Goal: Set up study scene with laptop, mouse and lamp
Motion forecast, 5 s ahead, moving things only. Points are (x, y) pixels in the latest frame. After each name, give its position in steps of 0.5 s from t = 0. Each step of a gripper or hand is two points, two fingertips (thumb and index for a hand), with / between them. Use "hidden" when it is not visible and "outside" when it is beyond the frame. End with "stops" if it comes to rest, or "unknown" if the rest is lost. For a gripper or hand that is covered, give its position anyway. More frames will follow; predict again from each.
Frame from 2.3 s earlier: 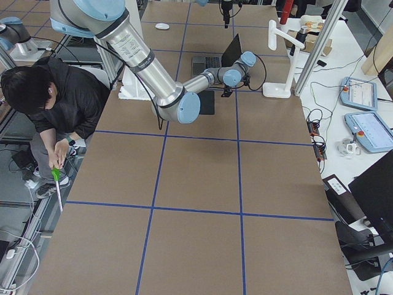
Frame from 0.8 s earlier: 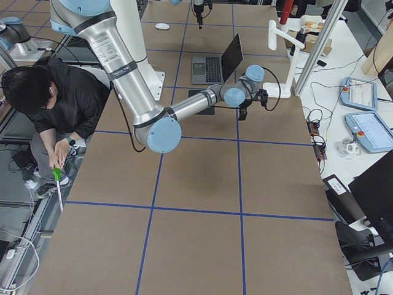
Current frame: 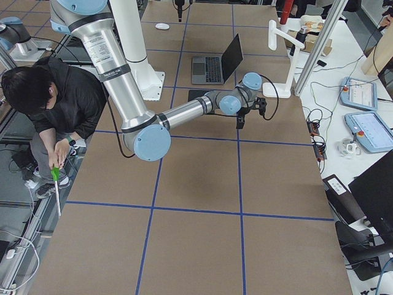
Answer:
hand on the right: (57, 159)/(60, 167) (58, 159)/(61, 166) (57, 159)/(61, 166) (57, 160)/(61, 166) (57, 160)/(61, 167) (57, 160)/(60, 167) (57, 160)/(60, 167) (57, 160)/(60, 167) (56, 158)/(60, 165) (55, 153)/(60, 162) (56, 150)/(57, 159)
robot's left gripper: (179, 15)/(179, 21) (175, 13)/(175, 19) (170, 16)/(169, 22) (164, 20)/(162, 26) (163, 20)/(160, 26) (163, 19)/(161, 26) (163, 21)/(160, 27) (162, 22)/(159, 28) (162, 22)/(159, 28) stops
robot's right gripper: (238, 115)/(238, 128) (238, 124)/(237, 138) (238, 126)/(237, 140) stops

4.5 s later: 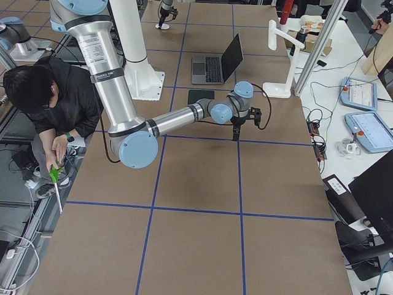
white computer mouse: (162, 26) (162, 27) (161, 26) (162, 26) (166, 34) (171, 42) (177, 52) (187, 65) (196, 77) (204, 88) (207, 92)
hand on the right: (55, 153)/(60, 162) (56, 150)/(57, 159) (55, 150)/(55, 158) stops
robot's left gripper: (162, 23)/(159, 28) (160, 25)/(158, 29) (160, 25)/(158, 29) (160, 23)/(158, 26) (160, 29)/(159, 31) (164, 42)/(164, 45) (175, 51)/(176, 54) (185, 63)/(186, 67) (194, 76)/(195, 80) (203, 88)/(203, 93) (205, 92)/(205, 98)
robot's right gripper: (235, 127)/(234, 140) (235, 126)/(234, 140) (235, 126)/(234, 140) (234, 127)/(234, 140) (234, 127)/(234, 141) (234, 130)/(233, 143) (233, 132)/(232, 146) (234, 136)/(233, 150) (234, 144)/(234, 158) stops

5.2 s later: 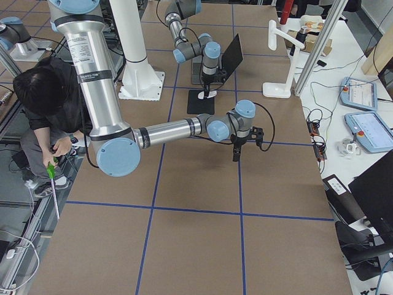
robot's left gripper: (205, 92)/(205, 98) (203, 93)/(203, 99) (201, 93)/(201, 100) (200, 91)/(200, 101) (202, 81)/(201, 90) (202, 57)/(201, 65) (213, 35)/(211, 43) (222, 15)/(219, 22) outside/(225, 5) outside outside
robot's right gripper: (235, 146)/(235, 160) (236, 146)/(235, 160) (236, 146)/(235, 160) (236, 146)/(235, 160) (238, 146)/(237, 160) (241, 149)/(239, 164) (240, 160)/(239, 176) (235, 170)/(231, 187) (226, 181)/(223, 201) (216, 189)/(212, 210) (207, 196)/(202, 217)

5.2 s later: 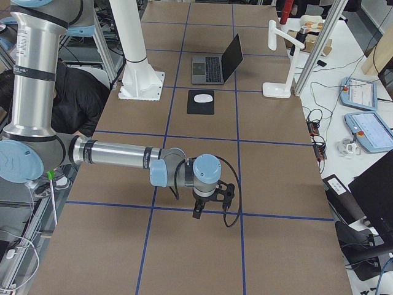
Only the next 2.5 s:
robot's right gripper: (205, 192)/(198, 213) (202, 184)/(197, 204) (202, 184)/(198, 204) (203, 182)/(200, 203) stops

